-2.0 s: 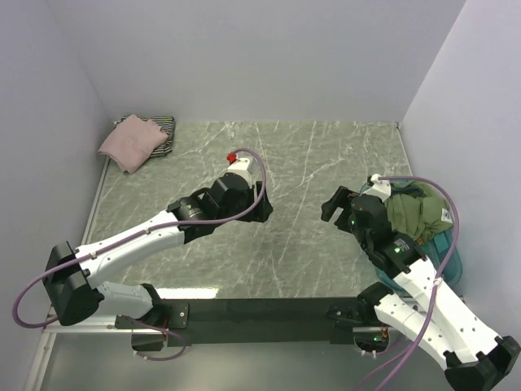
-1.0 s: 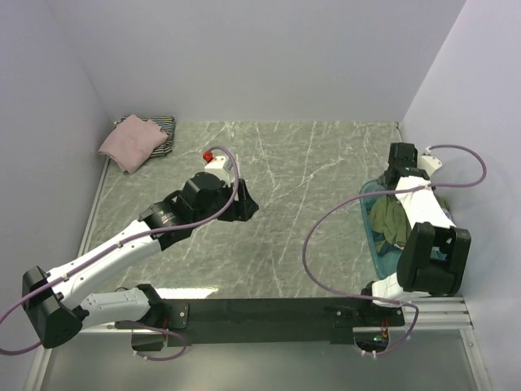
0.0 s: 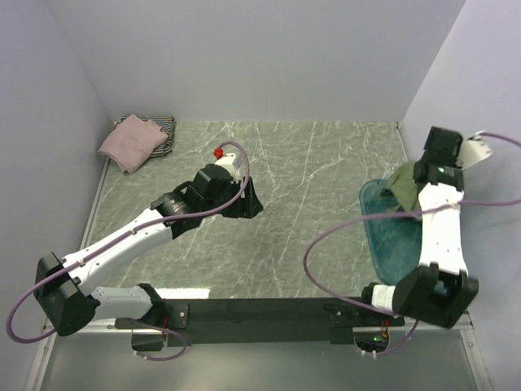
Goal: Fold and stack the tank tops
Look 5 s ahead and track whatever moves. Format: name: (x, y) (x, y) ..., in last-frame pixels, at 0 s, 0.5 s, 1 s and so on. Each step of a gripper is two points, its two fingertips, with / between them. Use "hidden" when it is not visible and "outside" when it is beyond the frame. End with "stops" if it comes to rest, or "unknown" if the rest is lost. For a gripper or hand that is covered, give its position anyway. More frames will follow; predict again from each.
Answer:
green tank top: (417, 187) (360, 115) (284, 196) (266, 214) (266, 214) (265, 212) (258, 201) (257, 170) (283, 160) (313, 174) (280, 193)
robot's left gripper: (244, 206)/(262, 208) (218, 186)/(237, 184) (184, 175)/(202, 167) (214, 227)/(228, 219) (239, 233)/(250, 229) (251, 227)/(251, 227) (221, 187)/(221, 187) (166, 130)/(166, 130) (196, 151)/(196, 151) (216, 183)/(216, 183) (195, 216)/(195, 216)
robot's right gripper: (433, 171)/(433, 171) (371, 91)/(371, 92) (286, 169)/(295, 171) (290, 205)/(307, 209) (269, 231)/(284, 231) (275, 234)/(275, 234) (311, 194)/(311, 194) (337, 138)/(337, 138) (356, 118)/(356, 118) (362, 62)/(362, 62) (261, 136)/(261, 136)

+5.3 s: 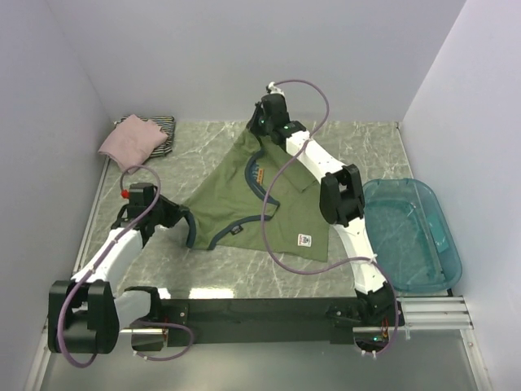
green tank top: (261, 203) (258, 201) (258, 201) (258, 201) (258, 201) (258, 201) (258, 201) (257, 200) (251, 191) (247, 187) (246, 187)
robot's left gripper: (187, 209)/(187, 209) (169, 218)/(176, 203) (188, 183)/(198, 173) (255, 197)/(268, 195) (259, 202)/(273, 201) (265, 201)/(266, 201) (259, 194)/(259, 194) (239, 178)/(239, 178) (196, 132)/(196, 132) (172, 122)/(172, 122) (159, 125)/(168, 118)
robot's right gripper: (248, 126)/(248, 126) (239, 121)/(255, 124) (268, 102)/(284, 107) (301, 172)/(310, 175) (296, 178)/(304, 180) (292, 183)/(300, 186) (293, 186)/(298, 188) (297, 187)/(297, 187) (314, 140)/(314, 140) (320, 128)/(320, 128) (318, 121)/(326, 129)

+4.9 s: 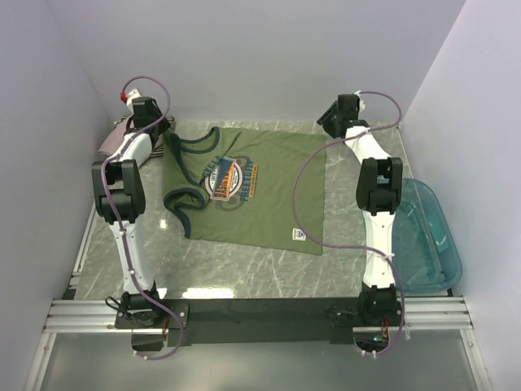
robot's left gripper: (161, 127)/(167, 122) (147, 118)/(160, 105) (206, 191)/(215, 187) (206, 200)/(217, 198) (197, 197)/(210, 196) (197, 194)/(209, 195) (201, 198)/(206, 198) (200, 201)/(210, 200) (199, 197)/(202, 197) (201, 203)/(207, 202) (171, 183)/(171, 183)
robot's right gripper: (318, 122)/(325, 129) (319, 122)/(329, 131) (303, 195)/(315, 201) (300, 208)/(312, 213) (302, 211)/(314, 217) (305, 215)/(317, 220) stops

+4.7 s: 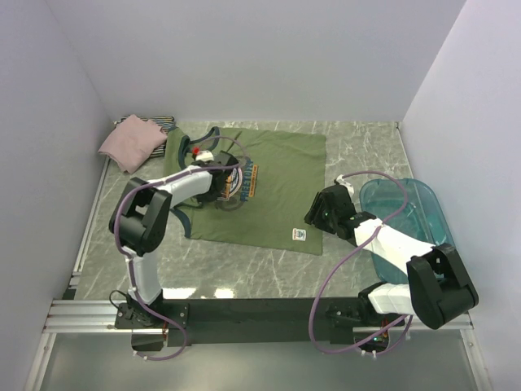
robot's left gripper: (201, 199)/(201, 199) (145, 191)/(145, 191) (134, 202)/(135, 199) (130, 203)/(134, 192) (127, 202)/(134, 180) (119, 189)/(127, 167) (166, 224)/(176, 207) (152, 213)/(160, 196) (161, 160)/(169, 146) (170, 148)/(185, 140) (171, 152)/(183, 147)
robot's right gripper: (306, 218)/(318, 223) (305, 218)/(317, 223) (307, 225)/(320, 231) (318, 242)/(331, 250) (317, 247)/(328, 254) (319, 249)/(319, 249) (330, 249)/(330, 249) (344, 243)/(344, 243) (346, 235)/(346, 235) stops

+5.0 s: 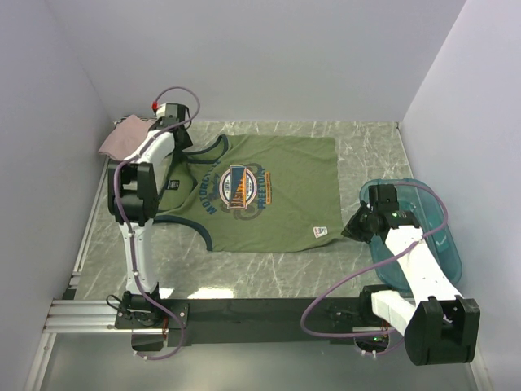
green tank top: (252, 193) (252, 193) (252, 193) (250, 193) (244, 192) (240, 191) (240, 191) (240, 191) (240, 191) (234, 191) (235, 191)
robot's left gripper: (171, 152)/(183, 147) (168, 150)/(178, 147) (171, 152)/(177, 150) (165, 150)/(165, 150) (136, 149)/(136, 149) (120, 155)/(133, 142) (135, 195)/(137, 192) (159, 176)/(162, 172) (150, 192)/(153, 188) (132, 193)/(137, 185) (132, 183)/(140, 172)
robot's right gripper: (343, 233)/(343, 233) (343, 234)/(343, 234) (343, 233)/(343, 233) (343, 232)/(343, 232) (343, 233)/(343, 233) (334, 232)/(334, 232) (337, 238)/(337, 238) (320, 229)/(322, 230) (311, 232)/(313, 233) (310, 228)/(311, 229) (316, 239)/(317, 240)

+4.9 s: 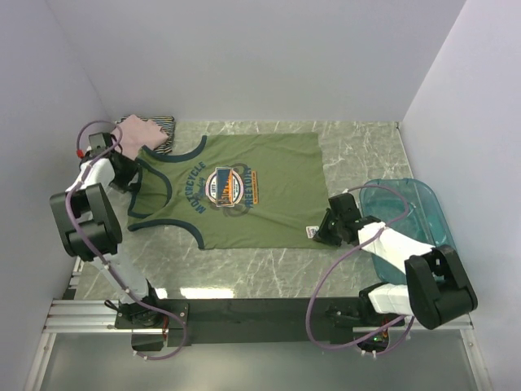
robot's left gripper: (131, 186)/(140, 174) (138, 203)/(142, 198) (134, 217)/(140, 207) (136, 221)/(138, 217) (132, 219)/(132, 218) (125, 215)/(125, 213) (120, 201)/(128, 181) (190, 224)/(199, 218) (200, 251)/(213, 240) (198, 252)/(208, 244) (192, 254)/(203, 245)
robot's right gripper: (315, 238)/(317, 239) (318, 242)/(319, 243) (315, 242)/(317, 242) (313, 241)/(315, 242) (313, 241)/(315, 242) (314, 241)/(316, 242) (324, 242)/(330, 245) (335, 240)/(342, 245) (335, 245)/(342, 251) (332, 244)/(338, 249) (331, 242)/(336, 246)

